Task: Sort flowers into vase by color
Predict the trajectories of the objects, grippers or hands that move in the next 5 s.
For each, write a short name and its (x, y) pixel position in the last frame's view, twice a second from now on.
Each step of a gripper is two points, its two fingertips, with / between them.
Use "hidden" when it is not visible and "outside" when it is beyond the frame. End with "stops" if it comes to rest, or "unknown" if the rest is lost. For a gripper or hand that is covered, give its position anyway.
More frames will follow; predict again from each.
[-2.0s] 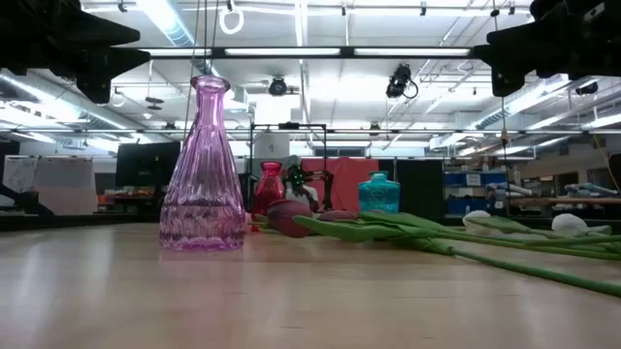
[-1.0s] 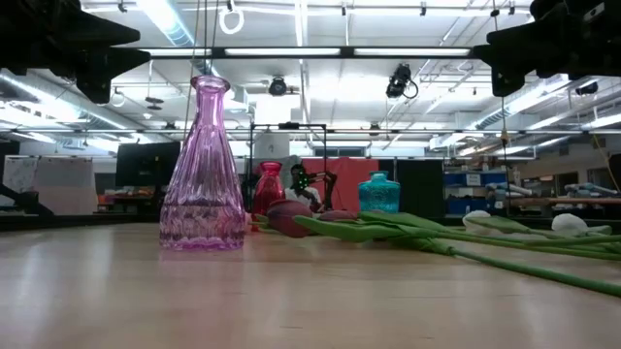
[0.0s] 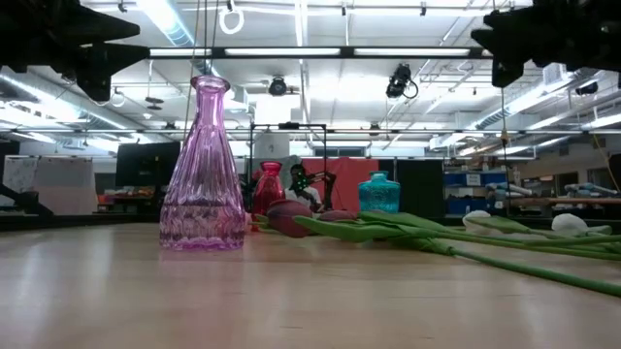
white tulip: (545, 236) (545, 236) (545, 236) (545, 236) (542, 235) (517, 221) (450, 152) (380, 66) (367, 89) (356, 108) (348, 114)
white tulip: (596, 232) (596, 232) (596, 232) (596, 232) (596, 232) (589, 228) (562, 218) (557, 236) stops
white tulip: (600, 239) (600, 239) (600, 239) (600, 239) (600, 240) (601, 234) (596, 199) (594, 241) stops
robot's left gripper: (148, 51)/(138, 32) (135, 20)/outside (159, 40)/(142, 13) (167, 47)/(154, 23) (168, 42)/(156, 18) (167, 41)/(156, 18) (167, 47)/(155, 23) (164, 70)/(152, 48) (164, 73)/(153, 51) (164, 75)/(152, 53) (169, 69)/(162, 51)
robot's right gripper: (482, 21)/(470, 35) (465, 12)/(460, 29) (477, 175)/(484, 179) (518, 205)/(536, 209) (527, 241)/(547, 242) (530, 232)/(531, 232) (399, 129)/(399, 130) (371, 50)/(371, 51) (358, 88)/(358, 88) (380, 117)/(385, 120) (506, 190)/(516, 193)

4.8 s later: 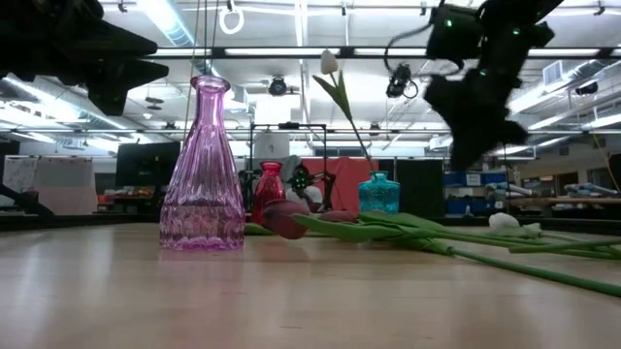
white tulip: (557, 238) (556, 238) (555, 238) (555, 238) (556, 238) (556, 238) (554, 238) (520, 224) (456, 156) (401, 85) (373, 77)
white tulip: (594, 243) (594, 243) (594, 243) (594, 243) (594, 243) (594, 243) (594, 243) (603, 255) (608, 263) stops
robot's left gripper: (167, 69)/(156, 49) (170, 61)/(164, 44) (170, 60)/(164, 43) (170, 60)/(164, 43) (167, 55)/(155, 33) (166, 53)/(153, 31) (167, 54)/(155, 33) (167, 55)/(156, 35) (168, 57)/(158, 38) (168, 57)/(158, 38) (168, 62)/(157, 44)
robot's right gripper: (459, 173)/(467, 176) (542, 214)/(556, 216) (536, 236)/(555, 236) (535, 231)/(555, 232) (539, 230)/(552, 231) (529, 231)/(549, 232) (532, 239)/(552, 240) (539, 238)/(540, 238) (445, 148)/(445, 148) (388, 60)/(389, 60) (368, 70)/(368, 71)

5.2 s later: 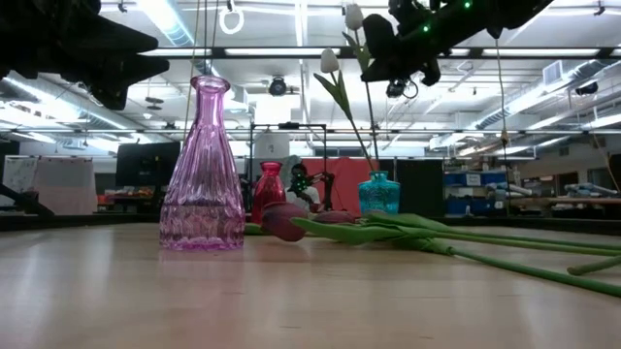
white tulip: (367, 85) (375, 103) (369, 102) (364, 102) stops
white tulip: (607, 264) (607, 264) (607, 264) (607, 264) (607, 264) (607, 262) (605, 262) hidden (554, 188) (440, 108) (404, 89)
robot's left gripper: (167, 64)/(157, 45) (167, 63)/(157, 44) (166, 62)/(154, 43) (163, 58)/(149, 38) (141, 44)/(110, 19) (136, 73)/(105, 53) (130, 78)/(96, 58) (130, 79)/(96, 58) (134, 56)/(100, 32) (145, 62)/(118, 36) (148, 69)/(125, 41)
robot's right gripper: (364, 79)/(365, 79) (372, 102)/(380, 106) (450, 137)/(467, 145) outside outside outside outside outside (538, 190)/(541, 190) (428, 89)/(429, 89) (389, 46)/(390, 46)

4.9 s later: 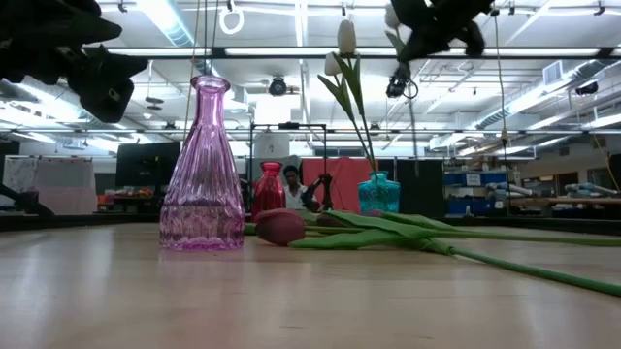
white tulip: (408, 89) (392, 89) (385, 100) (395, 115) (405, 119) stops
red tulip: (441, 230) (441, 230) (441, 230) (441, 230) (441, 230) (441, 230) (441, 230) (441, 230) (441, 230) (458, 229) (473, 229)
red tulip: (412, 234) (412, 234) (412, 234) (412, 234) (412, 234) (412, 234) (412, 234) (412, 234) (412, 234) (426, 234) (437, 236)
pink tulip: (466, 254) (466, 254) (466, 254) (466, 254) (466, 254) (466, 254) (466, 254) (466, 254) (467, 254) (484, 255) (497, 257)
robot's left gripper: (145, 64)/(120, 35) (164, 79)/(147, 52) (166, 76)/(149, 51) (170, 42)/(151, 21) (181, 67)/(177, 52) (177, 85)/(181, 70) (179, 87)/(181, 71) (177, 108)/(177, 92) (177, 108)/(177, 92) (178, 103)/(177, 86) (177, 108)/(175, 92)
robot's right gripper: (400, 59)/(401, 59) (382, 58)/(383, 58) (381, 80)/(382, 81) (388, 111)/(394, 116) (431, 153)/(432, 158) (411, 142)/(411, 148) (342, 193)/(351, 193) (339, 228)/(346, 227) (344, 200)/(344, 200) (364, 214)/(367, 215) (462, 182)/(456, 184)

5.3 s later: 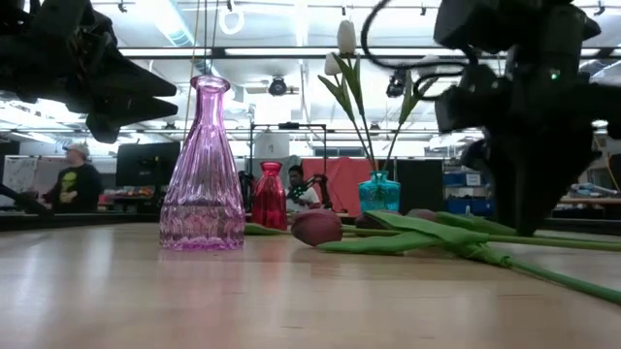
red tulip: (481, 230) (481, 231) (456, 196) (365, 129) (292, 80) (292, 79) (292, 78) (292, 78) (282, 72) (267, 63) (268, 60)
red tulip: (443, 237) (443, 237) (425, 235) stops
pink tulip: (505, 259) (505, 259) (472, 254) (476, 256) stops
robot's left gripper: (177, 109)/(176, 92) (177, 108)/(176, 92) (181, 76)/(179, 57) (210, 80)/(210, 62) (258, 59)/(260, 42) (272, 51)/(276, 33) (282, 52)/(285, 32) (289, 41)/(293, 28) (289, 38)/(289, 38) (268, 61)/(269, 59) (274, 53)/(275, 52)
robot's right gripper: (522, 233)/(503, 233) (553, 248)/(535, 244) (460, 198)/(460, 198) (314, 82)/(314, 83) (281, 54)/(281, 55) (281, 50)/(281, 51) (281, 51)/(281, 51) (280, 47)/(281, 48) (284, 44)/(286, 51) (320, 56)/(320, 69) (348, 98)/(347, 110)

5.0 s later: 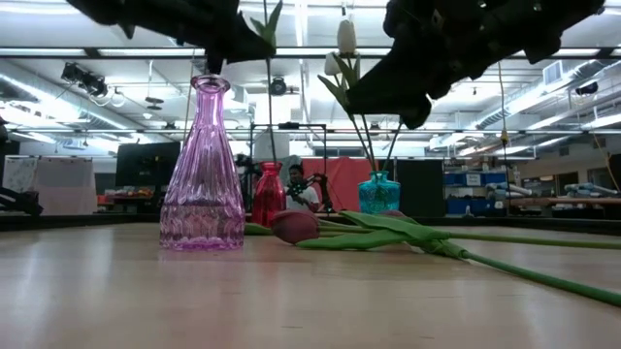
red tulip: (268, 60) (268, 58) (278, 87) (270, 101) (252, 105) (250, 105) stops
red tulip: (426, 236) (426, 236) (426, 236) (426, 236) (426, 236) (426, 236) (426, 236) (428, 236) (400, 186) (342, 96) (312, 58)
robot's left gripper: (274, 53)/(275, 52) (273, 49)/(274, 48) (283, 85)/(285, 84) (268, 107)/(274, 101) (235, 102)/(240, 93) (211, 93)/(214, 81) (199, 81)/(193, 65) (185, 101)/(178, 81) (184, 90)/(175, 65) (210, 65)/(204, 38) (266, 35)/(269, 7)
robot's right gripper: (348, 98)/(347, 110) (360, 115)/(360, 126) (360, 116)/(361, 126) (359, 120)/(361, 129) (358, 132)/(364, 138) (369, 148)/(376, 152) (406, 131)/(408, 142) (498, 240)/(492, 244) (455, 213)/(455, 213) (307, 76)/(308, 78) (278, 23)/(279, 25)

